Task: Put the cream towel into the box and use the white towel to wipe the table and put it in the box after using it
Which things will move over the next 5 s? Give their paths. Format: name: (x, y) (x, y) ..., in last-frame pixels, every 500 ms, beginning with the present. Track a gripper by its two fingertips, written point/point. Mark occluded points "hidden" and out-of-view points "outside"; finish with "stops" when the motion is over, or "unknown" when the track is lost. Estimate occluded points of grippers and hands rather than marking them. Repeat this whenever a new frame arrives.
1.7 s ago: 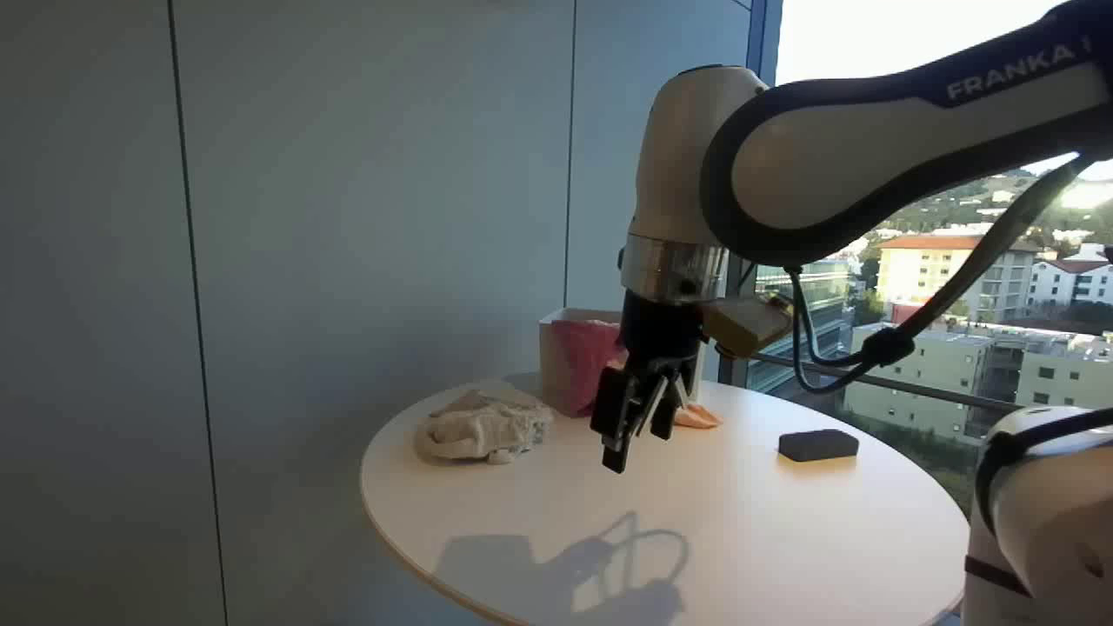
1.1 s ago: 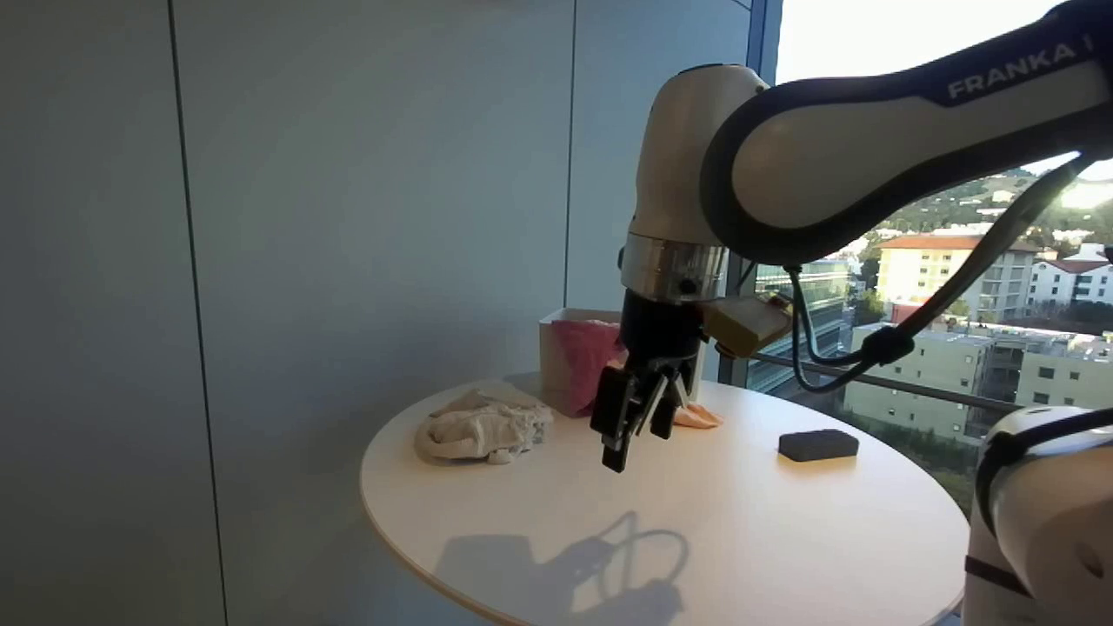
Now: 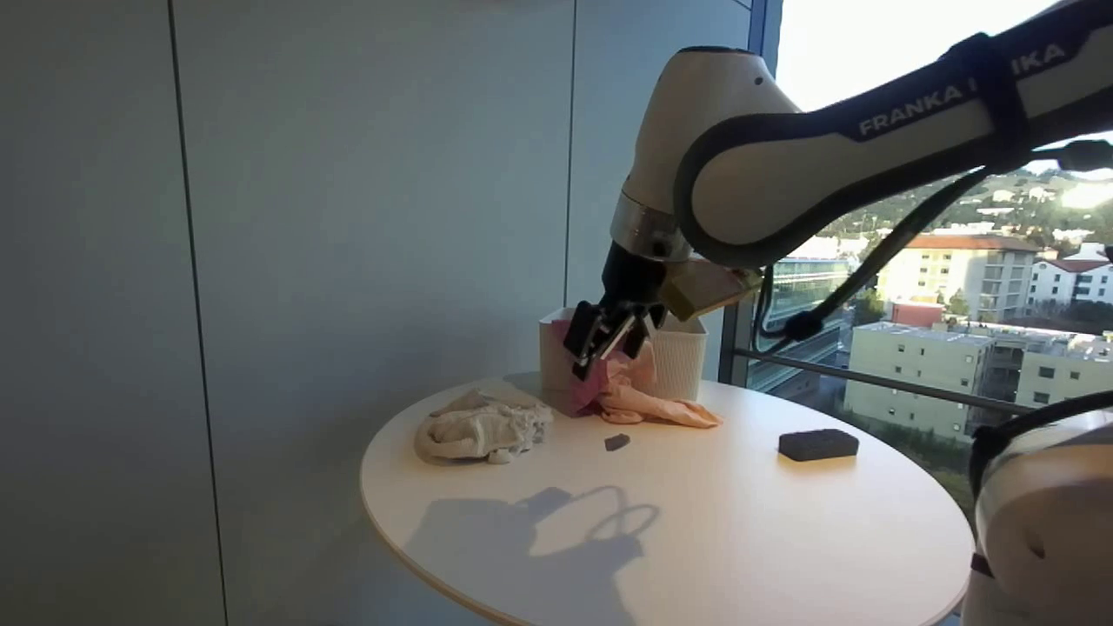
peach cream towel: (647, 391) (647, 391) (647, 391) (647, 391) (646, 395) (633, 397) (621, 397) (599, 398) (557, 366) (544, 272) (615, 233)
dark pink cloth: (586, 362) (586, 362) (586, 362) (586, 362) (583, 364) (575, 364) (569, 365) (555, 370) (528, 331) (537, 247) (610, 213)
gripper: (626, 356)/(581, 377) (639, 332)/(594, 345) (633, 345)/(589, 359) (633, 346)/(591, 356) (619, 370)/(582, 379) (592, 374)/(576, 377) (579, 365)/(575, 366) (547, 379)/(542, 380) (528, 303)/(524, 305) (544, 164)/(540, 167) (630, 116)/(627, 119)

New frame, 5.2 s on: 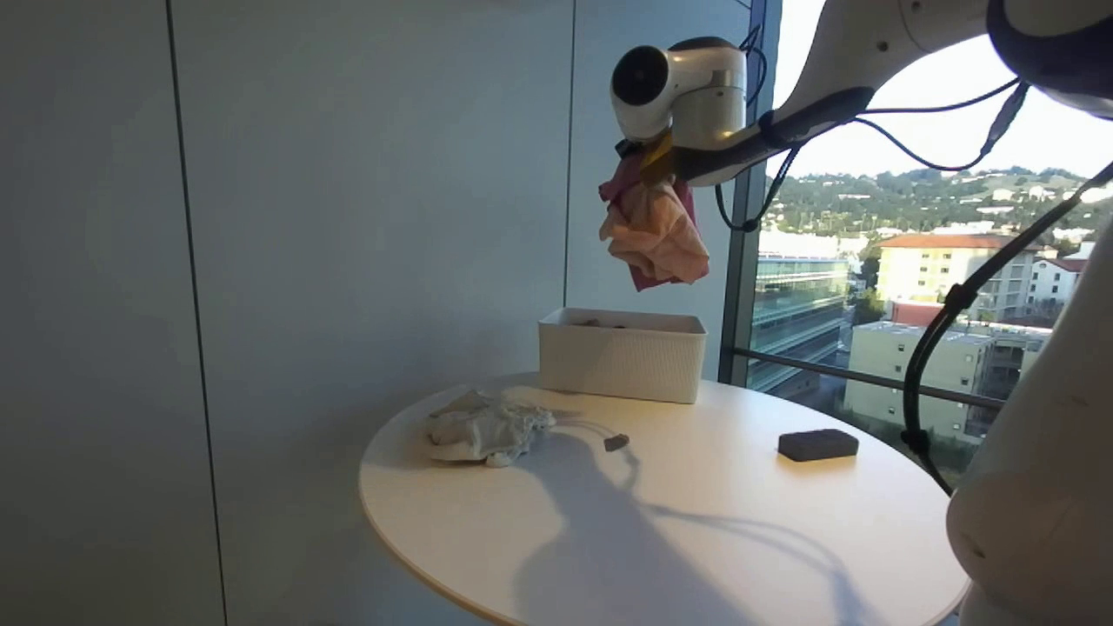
peach cream towel: (656, 233) (647, 260) (638, 286) (629, 310) (619, 323) stops
dark pink cloth: (647, 210) (634, 236) (621, 263) (608, 290) (595, 320) (591, 327) hidden hidden hidden hidden hidden
gripper: (649, 140)/(646, 142) (646, 264)/(642, 267) (646, 269)/(643, 271) (621, 237)/(619, 239) (615, 247)/(604, 255) (611, 259)/(577, 271) (578, 309)/(536, 318) (538, 386)/(491, 395) (559, 424)/(525, 450) (534, 421)/(510, 455) (504, 394)/(486, 431)

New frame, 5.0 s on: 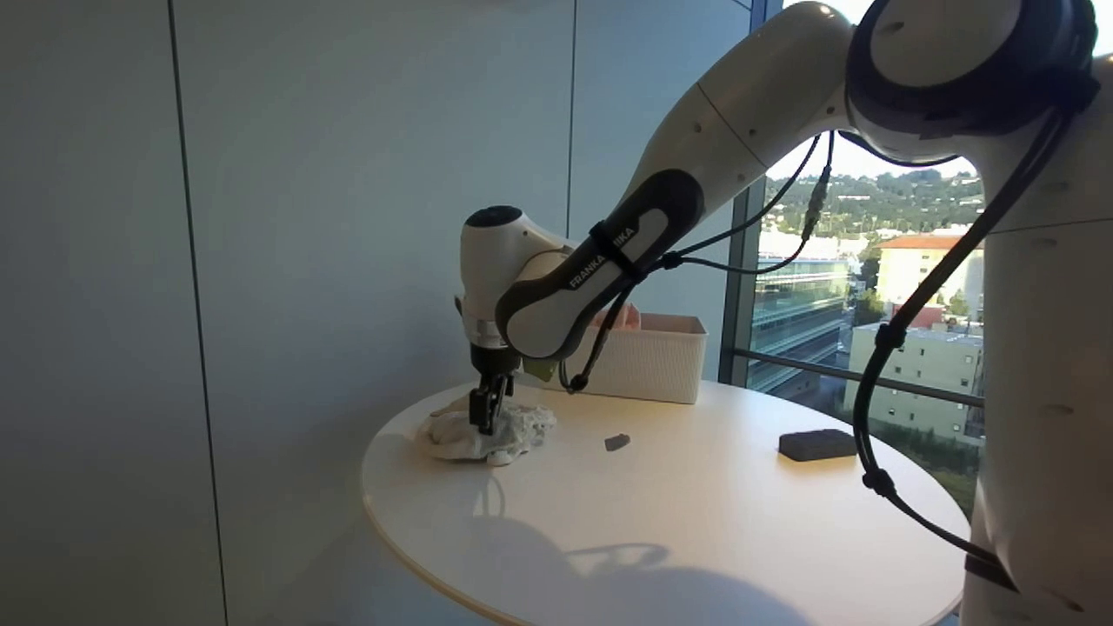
white towel: (483, 429) (489, 427) (494, 425) (543, 423) (622, 421) (658, 438) (649, 442) stops
gripper: (504, 394)/(486, 431) (504, 418)/(486, 446) (495, 429)/(487, 438) (537, 392)/(533, 394) (624, 386)/(619, 388) (662, 432)/(656, 434) (631, 437)/(625, 438) (628, 438)/(623, 439) (609, 423)/(604, 425) (621, 429)/(616, 430) (634, 443)/(628, 444)

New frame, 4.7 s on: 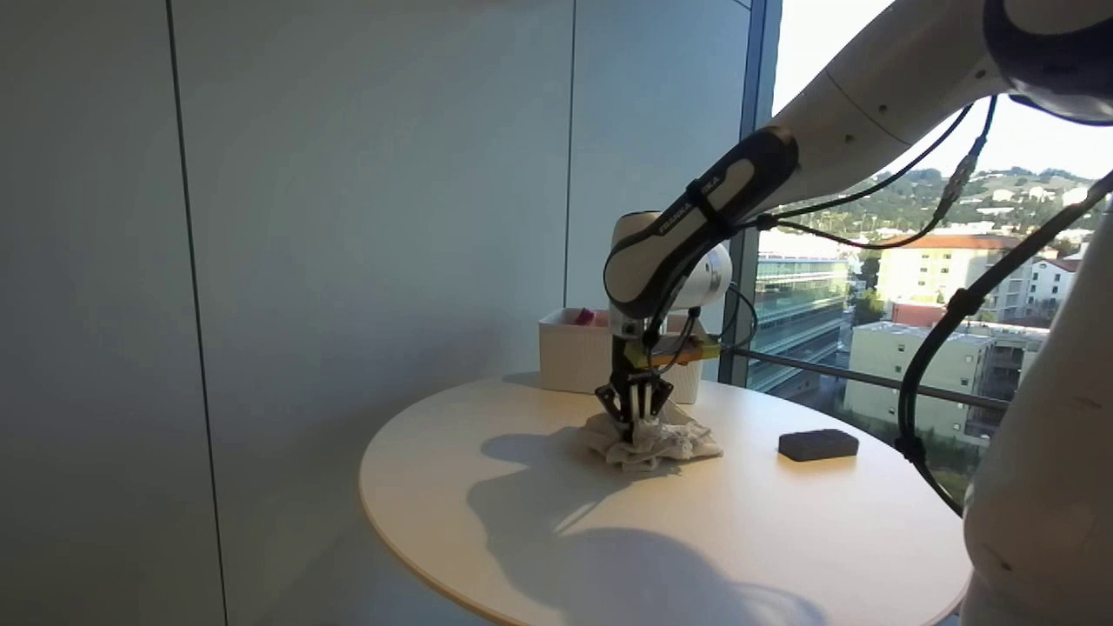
white towel: (649, 438) (638, 433) (628, 427) (624, 423) (632, 435) (641, 438) (630, 391) (598, 316) (597, 280) (614, 274) (624, 281)
gripper: (635, 438)/(629, 440) (625, 440)/(619, 442) (600, 407)/(595, 408) (604, 421)/(598, 422) (619, 433)/(612, 433) (639, 439)/(632, 439) (622, 347)/(616, 349) (594, 251)/(589, 252) (603, 221)/(598, 223) (627, 208)/(623, 211) (632, 232)/(628, 235)

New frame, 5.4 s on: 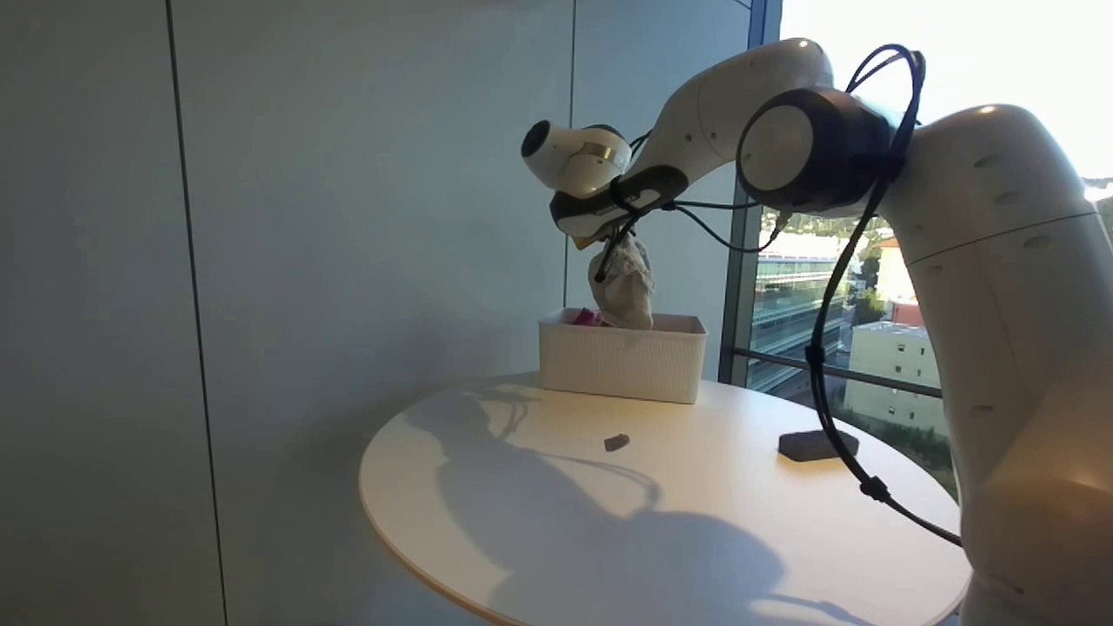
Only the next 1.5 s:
white towel: (623, 285) (633, 334) stops
gripper: (633, 231)/(621, 238) (622, 239)/(591, 251) (603, 248)/(560, 254) (642, 297)/(592, 299)

